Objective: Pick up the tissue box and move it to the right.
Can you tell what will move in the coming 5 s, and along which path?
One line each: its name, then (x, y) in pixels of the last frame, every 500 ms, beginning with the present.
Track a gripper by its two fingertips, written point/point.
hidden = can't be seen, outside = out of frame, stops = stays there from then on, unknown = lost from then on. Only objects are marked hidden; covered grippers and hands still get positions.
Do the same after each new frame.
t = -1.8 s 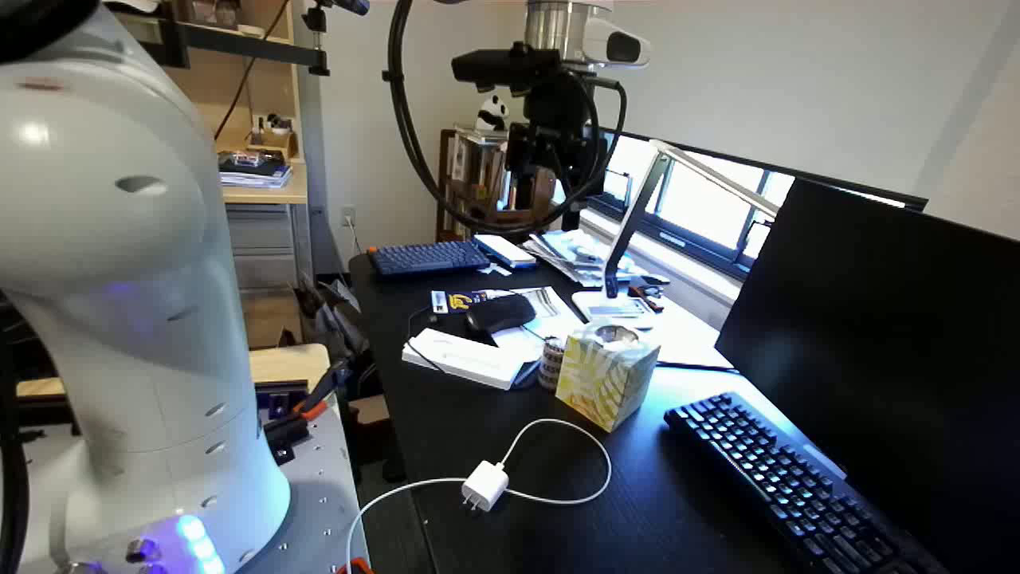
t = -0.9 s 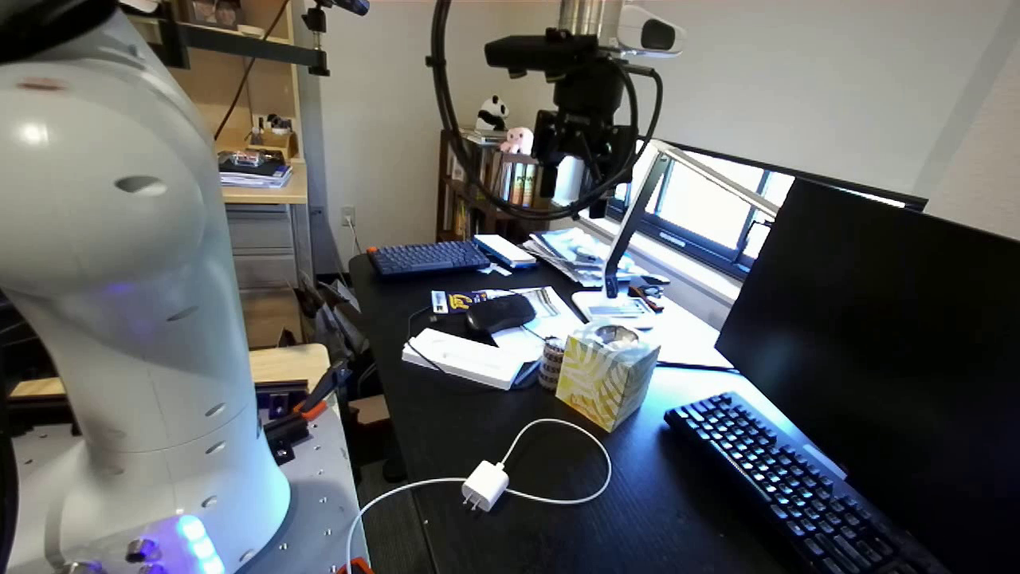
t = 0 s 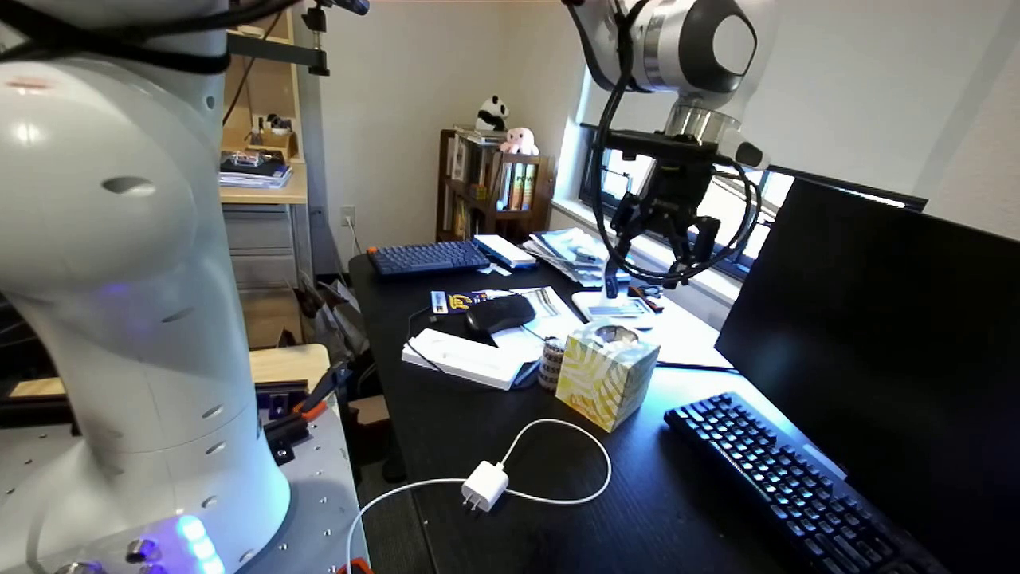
yellow patterned tissue box: (607, 375) (607, 375) (607, 375) (608, 377) (610, 381) (618, 363) (645, 301) (707, 223) (817, 183) (911, 164) (976, 187)
gripper: (666, 287)/(619, 266) (678, 323)/(630, 302) (678, 344)/(629, 326) (659, 374)/(611, 351) (653, 388)/(623, 371) (643, 388)/(636, 383) (667, 344)/(665, 343) (720, 231)/(718, 230) (860, 119)/(857, 120) (913, 141)/(908, 142) (982, 134)/(978, 135)

